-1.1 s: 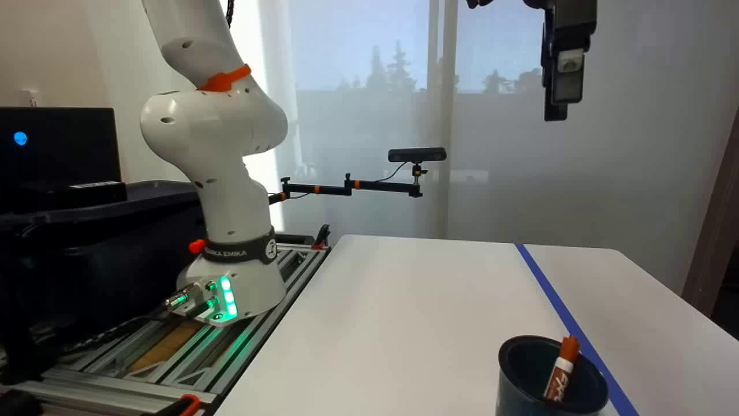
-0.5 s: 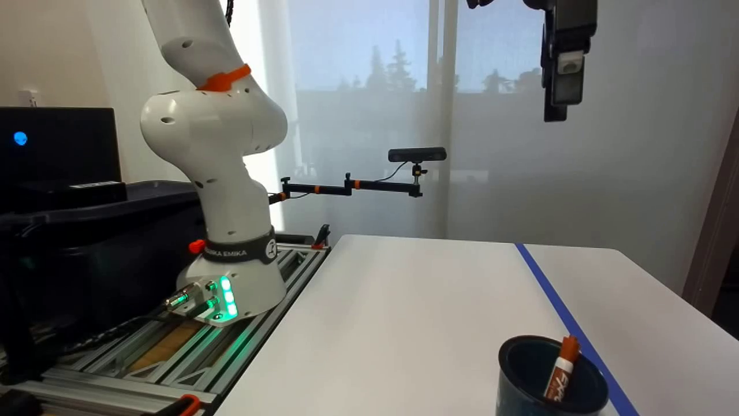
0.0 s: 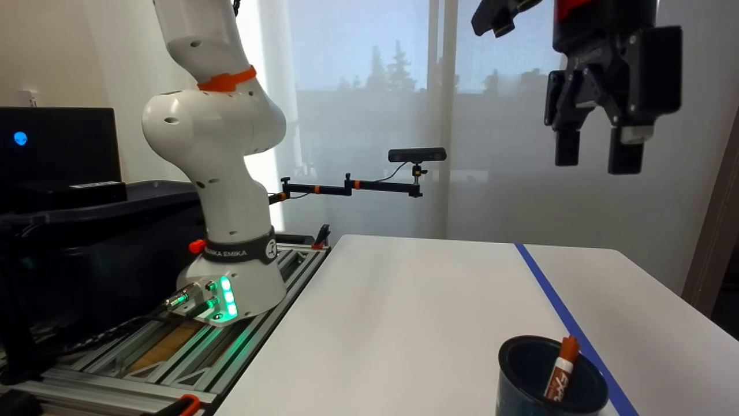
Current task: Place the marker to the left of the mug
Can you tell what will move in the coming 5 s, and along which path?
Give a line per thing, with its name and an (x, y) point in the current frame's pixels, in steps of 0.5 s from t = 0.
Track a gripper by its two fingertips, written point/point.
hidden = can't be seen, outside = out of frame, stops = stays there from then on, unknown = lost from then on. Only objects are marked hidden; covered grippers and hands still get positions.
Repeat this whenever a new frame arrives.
brown Expo marker: (557, 382) (557, 382) (557, 382) (557, 382) (557, 382) (557, 382) (557, 382) (557, 382) (556, 381) (556, 378) (549, 338)
gripper: (623, 173)/(567, 167) (651, 240)/(568, 212) (634, 274)/(555, 238) (609, 324)/(531, 278) (608, 359)/(526, 309) (616, 362)/(536, 317) (599, 358)/(552, 331) (596, 363)/(553, 338) (583, 360)/(567, 350) (587, 355)/(570, 346) (584, 309)/(567, 301)

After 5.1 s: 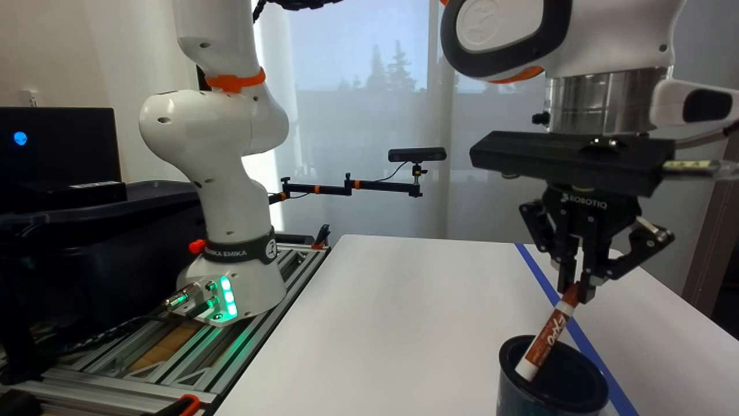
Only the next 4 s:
brown Expo marker: (548, 332) (541, 279) (525, 292) (508, 311) (496, 337) (486, 337) (480, 337) (487, 339) (500, 344)
gripper: (583, 300)/(567, 292) (570, 245)/(554, 241) (527, 252)/(514, 248) (524, 281)/(512, 278) (513, 314)/(502, 311) (503, 310)/(487, 306) (523, 292)/(474, 279) (518, 261)/(466, 241) (513, 244)/(477, 225)

